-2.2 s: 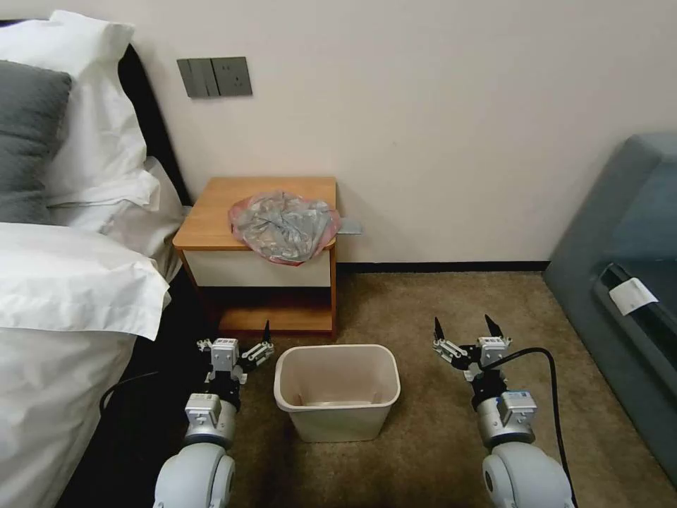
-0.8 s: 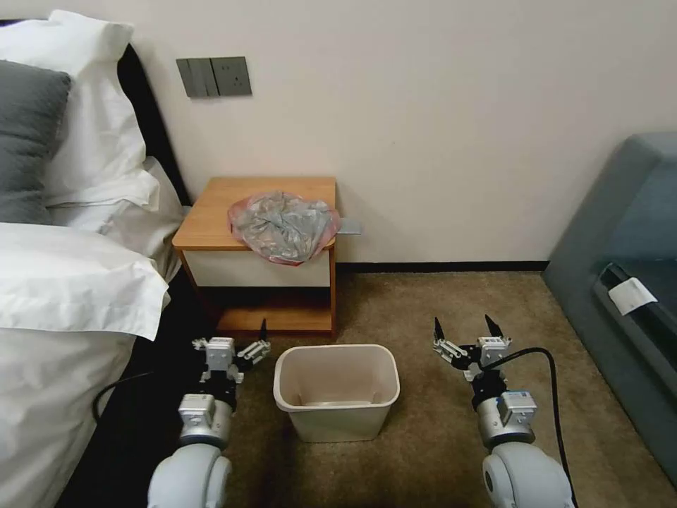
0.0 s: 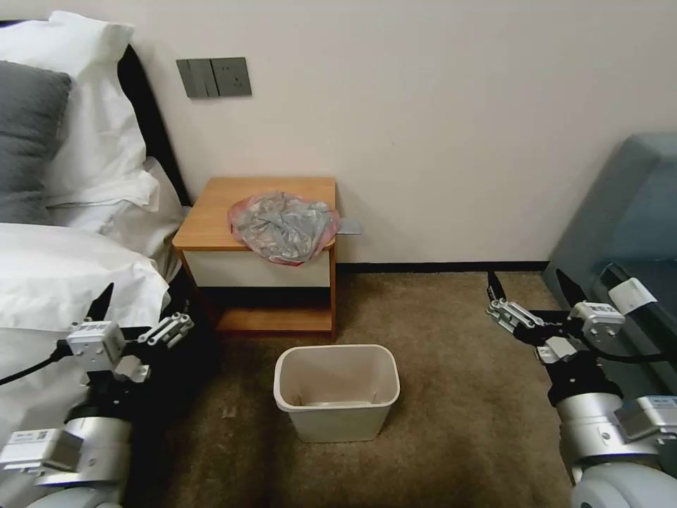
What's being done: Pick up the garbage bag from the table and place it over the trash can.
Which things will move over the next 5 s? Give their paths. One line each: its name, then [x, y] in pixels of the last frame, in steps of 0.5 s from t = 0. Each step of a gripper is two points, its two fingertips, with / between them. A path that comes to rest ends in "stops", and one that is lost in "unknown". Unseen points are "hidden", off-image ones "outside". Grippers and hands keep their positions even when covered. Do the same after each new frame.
robot's left gripper: [116, 285]/[188, 282] [131, 280]/[200, 280] [132, 283]/[201, 282] [130, 286]/[199, 286] [128, 286]/[198, 286] [127, 284]/[197, 284] [127, 282]/[198, 284] [132, 285]/[201, 288] [137, 283]/[206, 287] stops
robot's right gripper: [558, 275]/[491, 272] [522, 281]/[468, 276] [492, 283]/[449, 274] [455, 280]/[428, 261] [431, 266]/[412, 242] [409, 258]/[396, 232] [382, 256]/[376, 228] [370, 246]/[367, 217] [360, 242]/[356, 214] [350, 234]/[347, 218] [348, 226]/[348, 226]

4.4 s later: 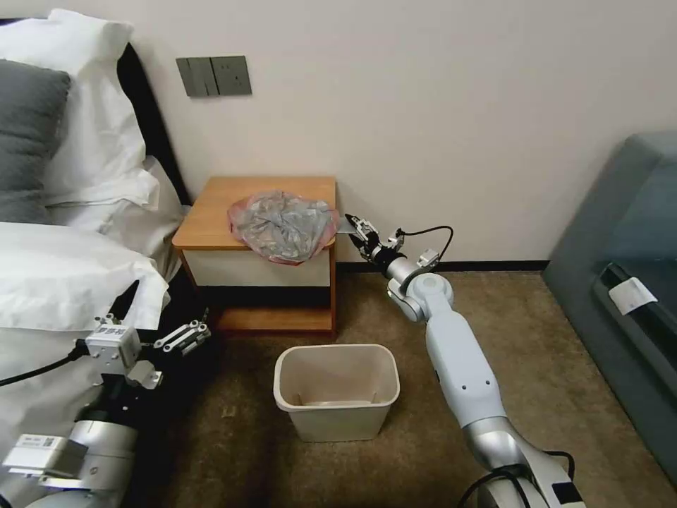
gray and pink garbage bag: [287, 226] [287, 230] [288, 242] [297, 289] [300, 325] [297, 347] [293, 369] [292, 379] [297, 366] stops
robot's right gripper: [350, 236]/[347, 217] [348, 228]/[347, 223] [348, 242]/[348, 242] [349, 275]/[349, 275] [346, 298]/[346, 298] [330, 338]/[330, 338] [351, 349]/[351, 349] [363, 357]/[363, 357] [366, 360]/[365, 360] [369, 366]/[361, 357] [381, 364]/[360, 341]

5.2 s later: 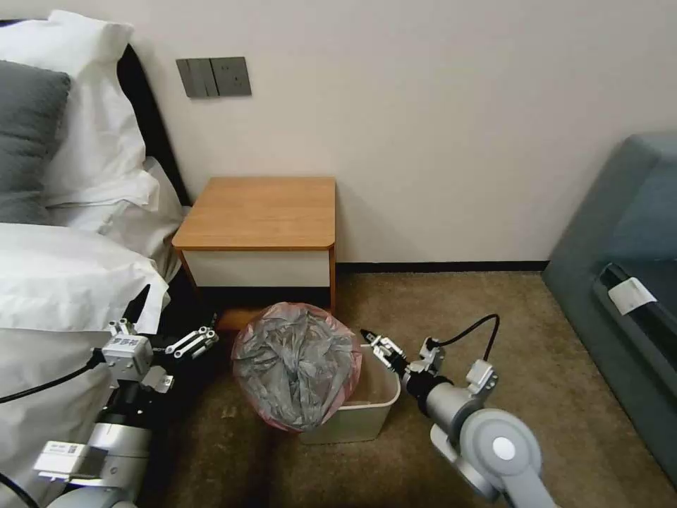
gray and pink garbage bag: [297, 365] [297, 366] [297, 366] [297, 366] [297, 367] [301, 370] [306, 371] [307, 372] stops
robot's left gripper: [149, 287]/[215, 293] [181, 304]/[239, 310] [225, 339]/[275, 345] [230, 358]/[279, 358] [242, 356]/[288, 355] [254, 365]/[299, 364] [258, 366]/[303, 367] [247, 363]/[292, 362] [259, 367]/[303, 366] [260, 368]/[303, 367] [271, 369]/[296, 367]
robot's right gripper: [387, 358]/[364, 331] [413, 335]/[390, 307] [429, 332]/[407, 303] [443, 336]/[419, 305] [444, 340]/[422, 308] [445, 342]/[424, 309] [446, 342]/[424, 309] [443, 344]/[420, 312] [443, 345]/[420, 314] stops

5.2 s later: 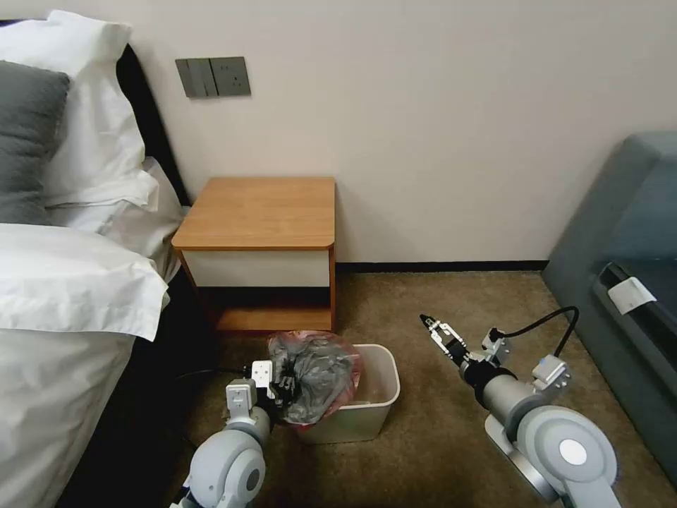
gray and pink garbage bag: [311, 376] [304, 377] [295, 360] [291, 357] [289, 357] [290, 356] [294, 355] [297, 355] [297, 358] [303, 357] [312, 346]
beige trash can: [336, 392] [330, 385] [322, 364] [318, 359] [318, 360] [321, 358] [326, 358] [329, 357] [327, 358] [324, 357] [322, 352]
robot's left gripper: [276, 369]/[292, 368] [274, 363]/[278, 362] [264, 341]/[267, 341] [258, 332]/[262, 332] [256, 332]/[260, 332] [257, 331]/[261, 331] [264, 328]/[268, 328] [266, 328]/[270, 328] [267, 331]/[271, 331] [264, 333]/[267, 333] [260, 332]/[264, 332]
robot's right gripper: [446, 349]/[423, 318] [439, 343]/[414, 313] [386, 353]/[349, 342] [362, 349]/[319, 352] [359, 342]/[316, 346] [352, 338]/[309, 340] [354, 333]/[311, 334] [344, 330]/[314, 331] [330, 329]/[324, 329] [343, 323]/[343, 323] [368, 310]/[368, 310]

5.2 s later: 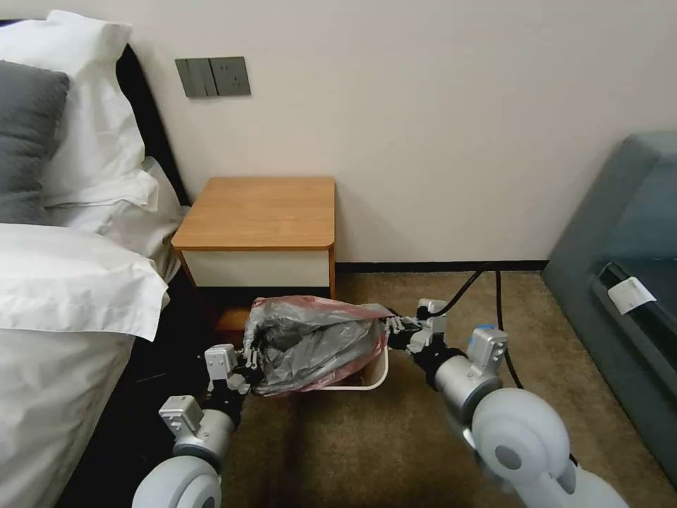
gray and pink garbage bag: [315, 342] [320, 337] [326, 333] [330, 330] [328, 329] [321, 324] stops
beige trash can: [322, 349] [324, 350] [326, 350] [330, 349] [325, 344] [319, 336] [314, 330] stops
robot's left gripper: [258, 330]/[262, 329] [261, 321]/[264, 321] [267, 319]/[271, 319] [266, 318]/[270, 318] [264, 318]/[268, 318] [258, 315]/[261, 315] [252, 312]/[256, 311] [250, 307]/[254, 307] stops
robot's right gripper: [377, 306]/[377, 306] [394, 291]/[394, 291] [401, 298]/[401, 298] [399, 311]/[398, 311] [414, 311]/[404, 301] [417, 333]/[391, 314] [386, 338]/[365, 305] [354, 357]/[328, 324] [350, 346]/[327, 324] [344, 334]/[338, 329] [341, 340]/[341, 340]

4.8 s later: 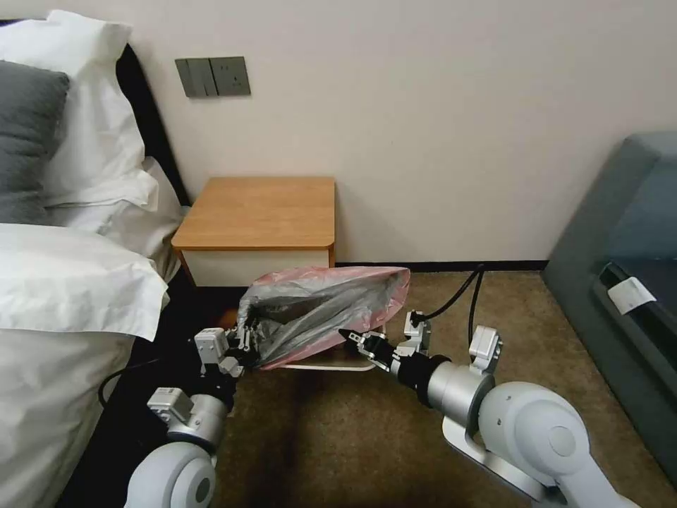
gray and pink garbage bag: [318, 314] [323, 326] [318, 328] [313, 329] [310, 327] [307, 326] [302, 327] [304, 329] [308, 332] [312, 330] [316, 326]
beige trash can: [314, 326] [314, 326] [313, 324] [312, 323] [309, 323] [304, 321] [299, 324] [300, 327] [304, 330] stops
robot's left gripper: [252, 305]/[256, 305] [253, 305]/[256, 304] [250, 299]/[254, 299] [249, 298]/[253, 297] [248, 299]/[251, 299] [243, 299]/[246, 298] [236, 301]/[240, 300] [241, 298]/[244, 298] [243, 301]/[247, 301] stops
robot's right gripper: [342, 333]/[342, 333] [336, 359]/[336, 359] [342, 380]/[342, 380] [353, 375]/[353, 374] [364, 369]/[364, 369] [392, 387]/[371, 379] [408, 308]/[365, 338] [398, 305]/[363, 340] [386, 311]/[372, 324] [386, 304]/[385, 304] [389, 292]/[389, 292]

